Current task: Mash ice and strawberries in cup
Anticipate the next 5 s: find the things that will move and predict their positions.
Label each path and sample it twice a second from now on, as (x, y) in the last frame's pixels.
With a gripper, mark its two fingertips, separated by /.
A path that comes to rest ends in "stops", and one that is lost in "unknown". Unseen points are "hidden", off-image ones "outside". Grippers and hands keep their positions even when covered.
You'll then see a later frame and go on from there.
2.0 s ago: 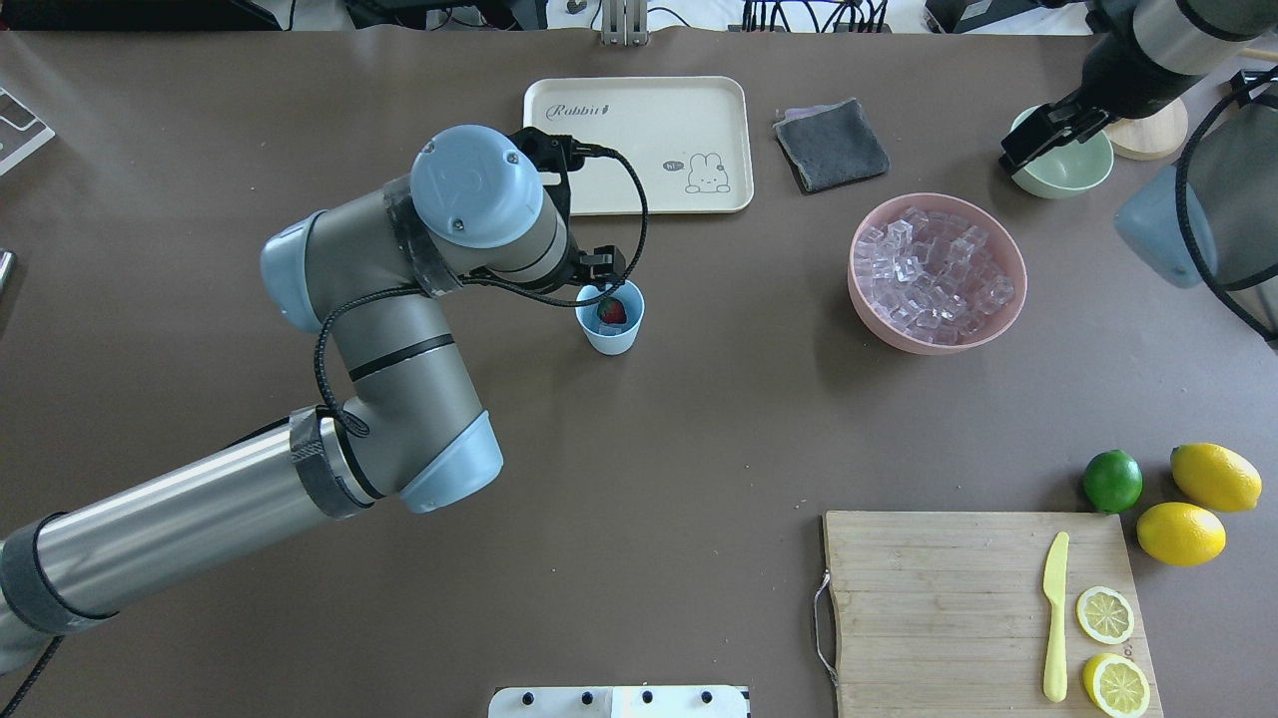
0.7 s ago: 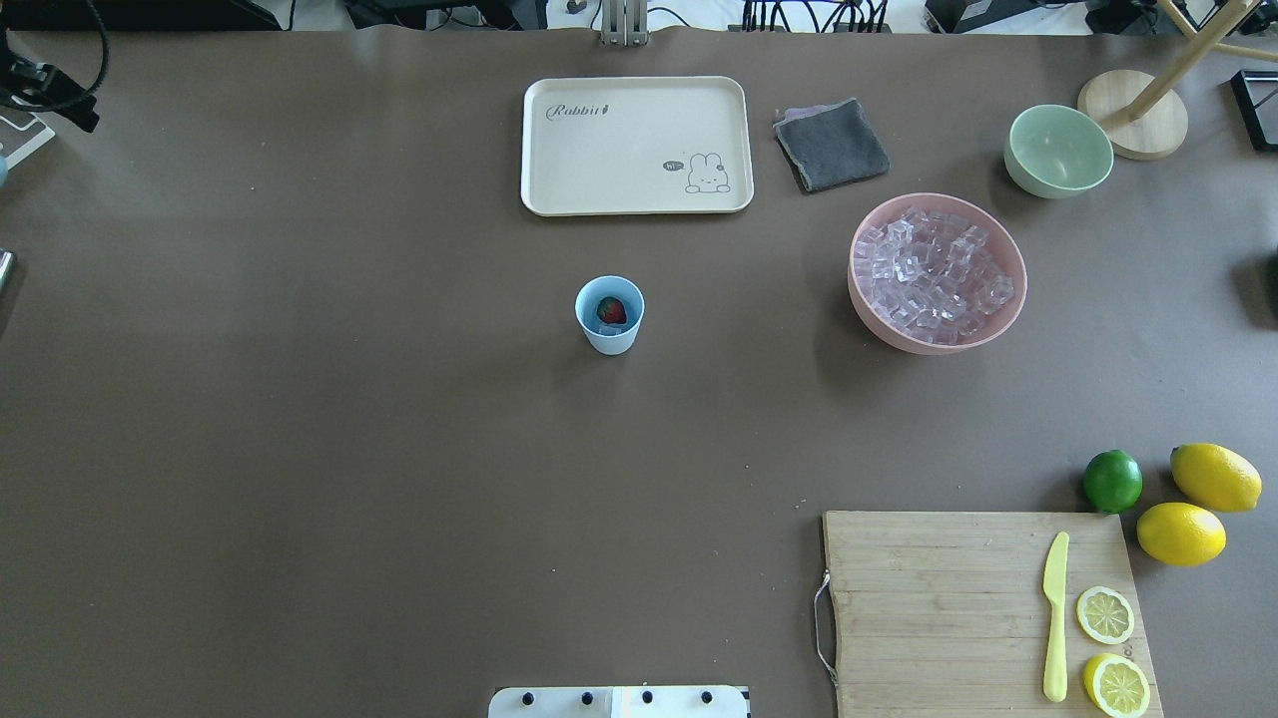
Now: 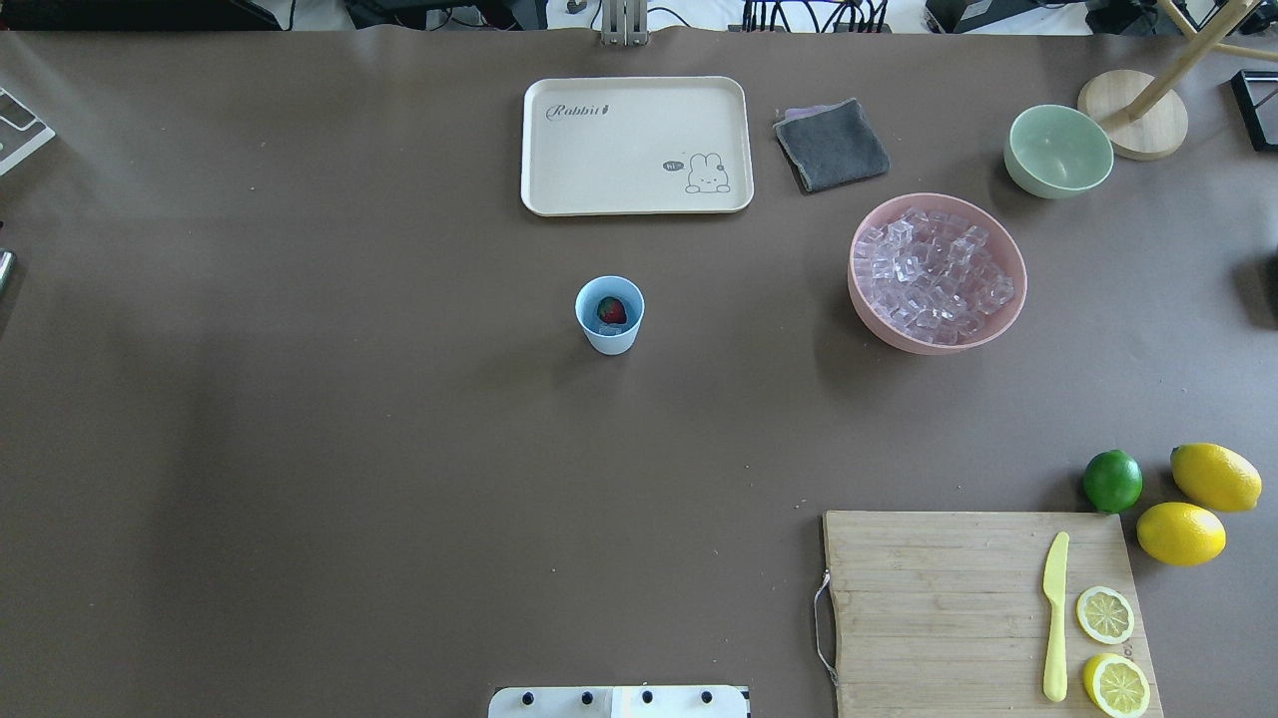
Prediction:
steel muddler with black tip: (2, 273) (2, 273) (2, 273) (2, 273) (2, 273) (2, 273) (2, 274) (3, 279) (5, 289) (5, 254) (18, 145)
robot's left gripper: outside outside outside outside outside outside outside outside outside outside/(7, 297) (2, 153)/(24, 156)

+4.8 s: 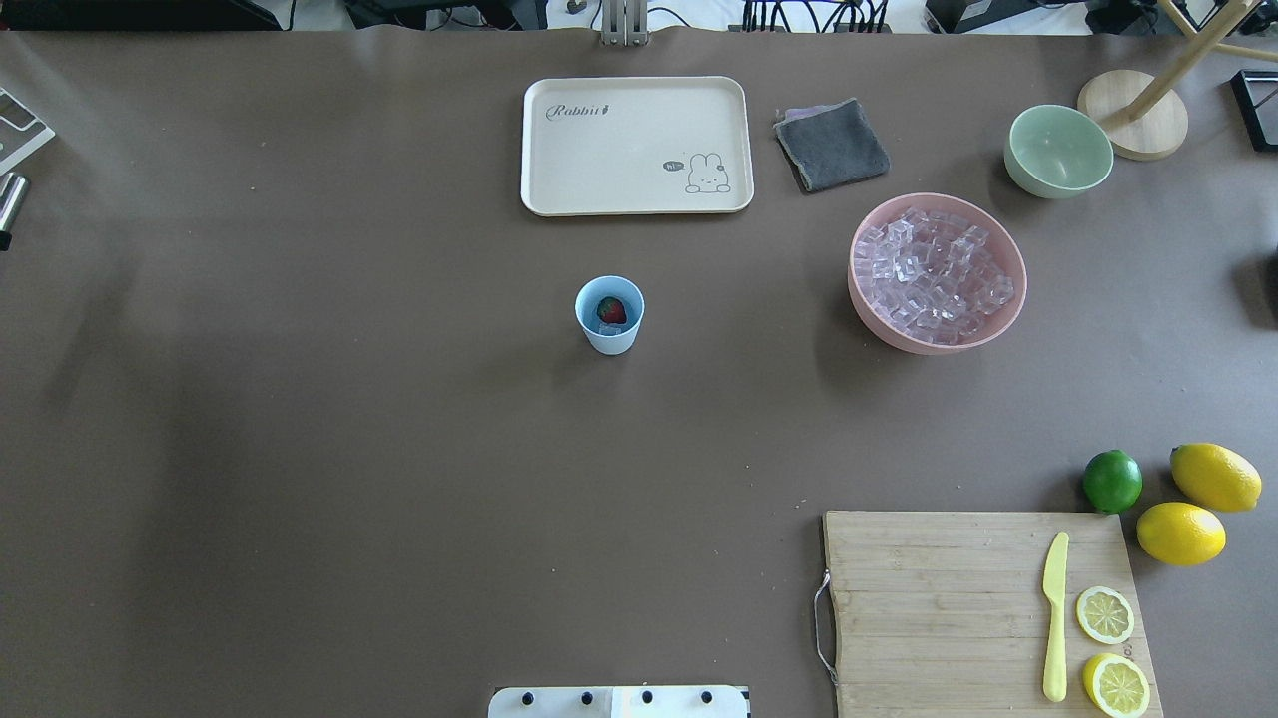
steel muddler with black tip: (4, 217) (37, 76) (194, 27) (446, 53) (477, 101) (509, 149) (539, 188) (566, 202) (582, 211) (581, 216) (579, 228)
robot's left gripper: outside/(6, 243) (36, 24)/(60, 22) outside outside (502, 54)/(527, 43) (493, 122)/(522, 115) (520, 182)/(549, 177) (555, 197)/(582, 192) (566, 198)/(593, 192) (564, 203)/(590, 198) (563, 222)/(588, 217)

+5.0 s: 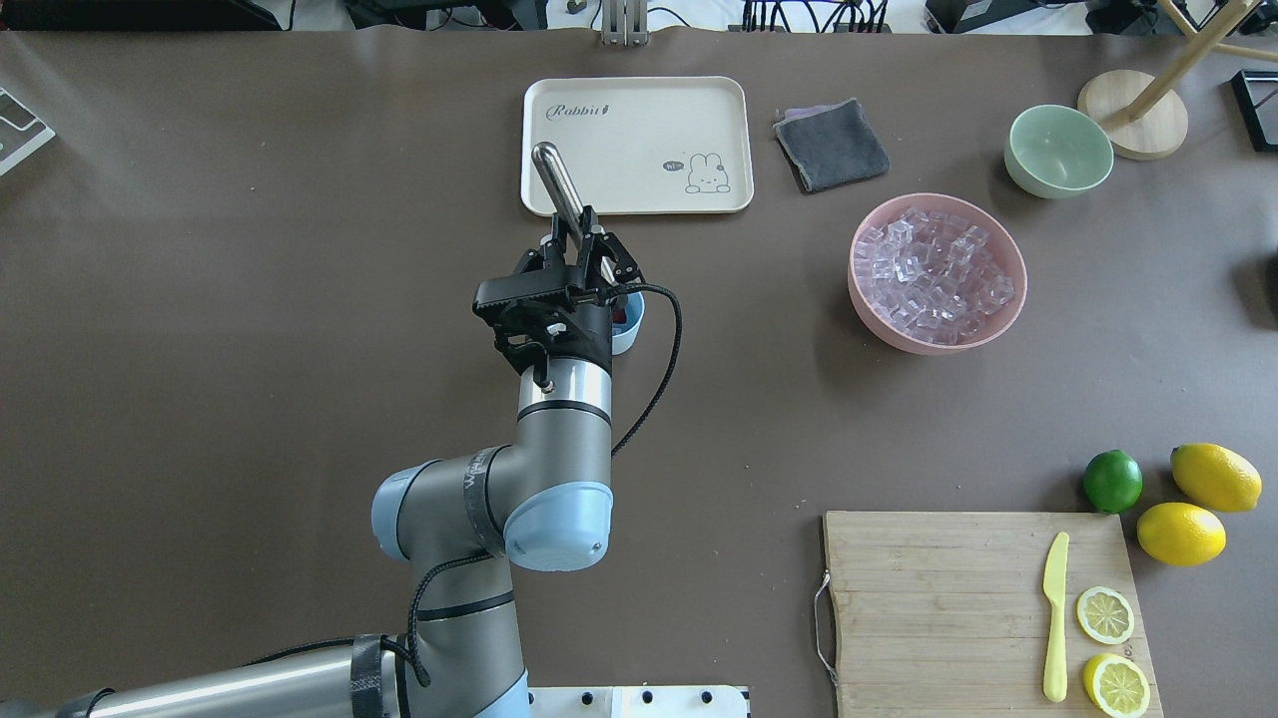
steel muddler with black tip: (579, 229) (583, 226) (583, 225) (578, 231) (587, 221) (590, 155) (414, 102) (287, 124) (150, 222) (52, 293) (78, 295)
robot's left gripper: (563, 223)/(588, 218) (565, 233)/(590, 228) (569, 202)/(595, 197) (563, 220)/(587, 215) (563, 229)/(587, 224) (570, 125)/(599, 119) (399, 80)/(424, 75) (184, 143)/(206, 139) (73, 257)/(93, 259) (51, 275)/(71, 279) (2, 221)/(63, 223)

